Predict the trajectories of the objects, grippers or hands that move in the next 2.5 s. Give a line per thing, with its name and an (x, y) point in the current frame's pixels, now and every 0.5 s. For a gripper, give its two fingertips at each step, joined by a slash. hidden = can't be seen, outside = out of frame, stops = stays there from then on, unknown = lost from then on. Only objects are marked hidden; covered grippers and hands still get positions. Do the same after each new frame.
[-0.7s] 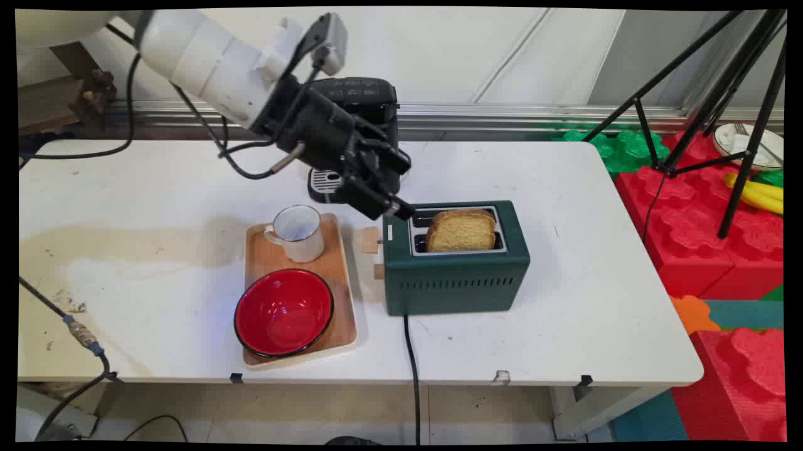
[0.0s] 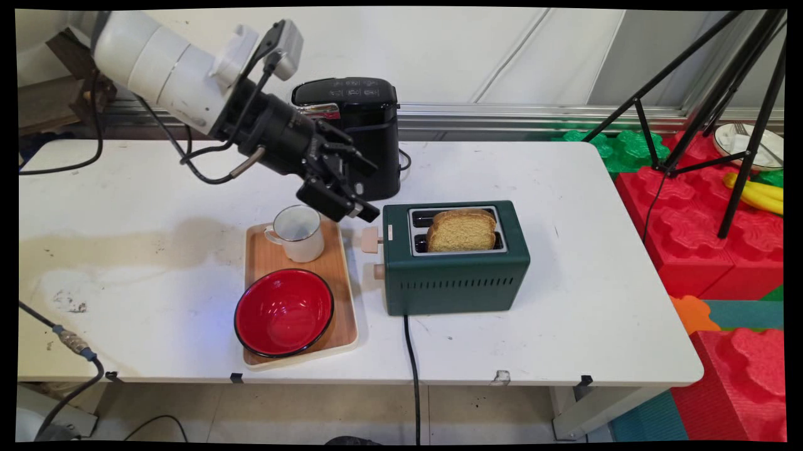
black robot gripper: (374, 217)/(374, 172) (364, 221)/(364, 180) (363, 221)/(365, 202) (366, 225)/(369, 219) (374, 232)/(376, 226) (378, 234)/(380, 228)

